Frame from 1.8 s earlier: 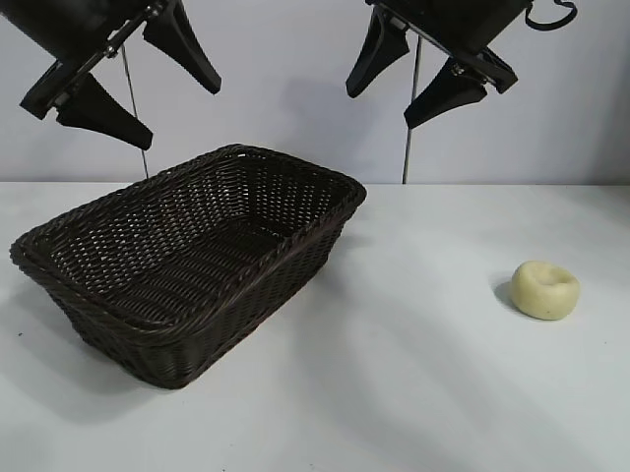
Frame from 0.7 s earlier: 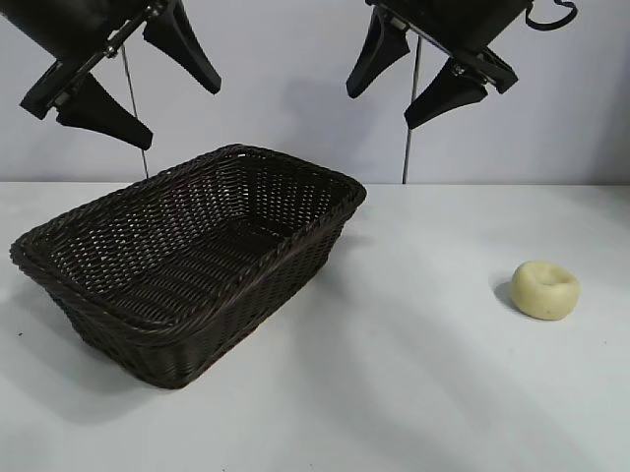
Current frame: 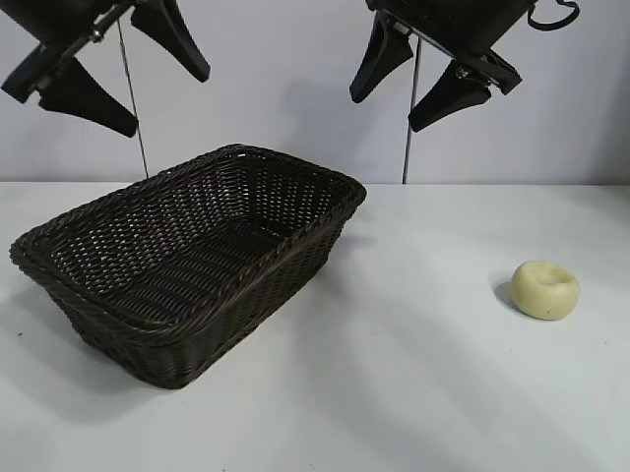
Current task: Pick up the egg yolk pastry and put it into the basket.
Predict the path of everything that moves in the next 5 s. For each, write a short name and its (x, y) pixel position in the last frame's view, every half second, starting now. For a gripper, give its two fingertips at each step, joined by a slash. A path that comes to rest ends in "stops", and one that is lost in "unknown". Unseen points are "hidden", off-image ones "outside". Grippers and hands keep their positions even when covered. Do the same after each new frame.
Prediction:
dark wicker basket: (187, 262) (187, 262) (187, 262) (187, 262) (187, 262) (216, 262) (228, 216) (225, 224) (252, 245) (255, 266) (258, 270)
left gripper: (134, 131)/(206, 77) (58, 188)/(131, 139) (4, 246)/(82, 197) (22, 310)/(110, 243) (65, 329)/(98, 294) (94, 321)/(106, 300) (86, 264)/(102, 253) (87, 238)/(104, 233) (130, 234)/(146, 229) (137, 255)/(159, 250) (106, 238)/(177, 228)

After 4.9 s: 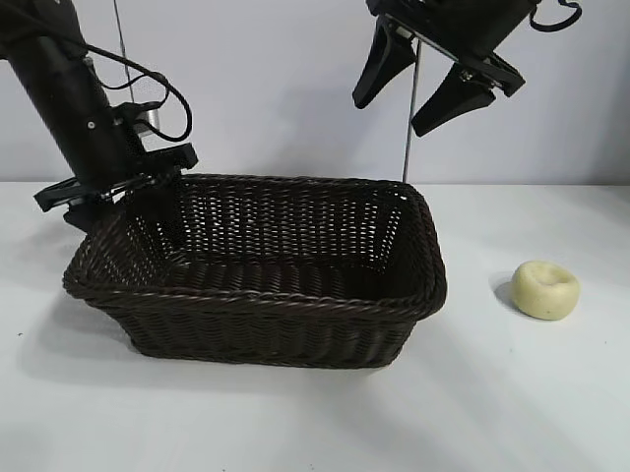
pale yellow egg yolk pastry: (544, 290) (544, 290) (544, 290) (544, 290) (544, 290) (544, 290) (544, 290) (557, 289) (556, 248) (499, 170) (374, 150)
left gripper: (111, 252)/(181, 244) (81, 167)/(157, 146) (80, 134)/(158, 94) (114, 144)/(185, 95) (147, 155)/(212, 97) (153, 156)/(217, 97) stops
right gripper: (357, 105)/(417, 133) (358, 107)/(418, 135) (361, 111)/(421, 139) (392, 120)/(453, 147) (422, 128)/(485, 155) (471, 187)/(537, 201) (493, 259)/(561, 263) (531, 280)/(572, 269) (543, 247)/(569, 233) (487, 164)/(513, 154) (364, 142)/(389, 135)

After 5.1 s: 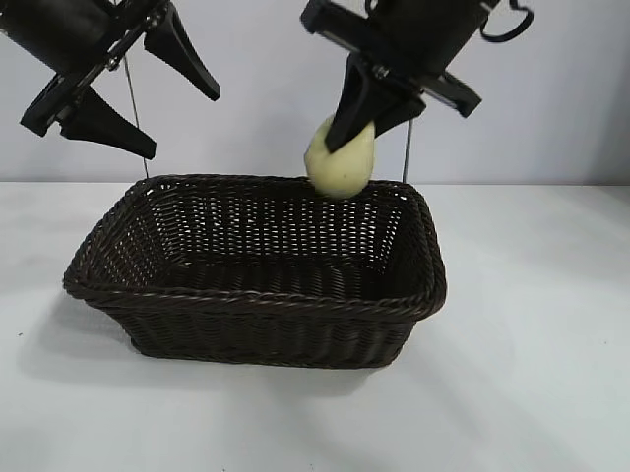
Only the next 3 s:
pale yellow egg yolk pastry: (340, 157) (327, 230) (318, 274) stops
right gripper: (330, 149)/(354, 143) (319, 210)/(347, 205) (314, 147)/(380, 172) (395, 116)/(458, 154) (394, 112)/(456, 150) stops

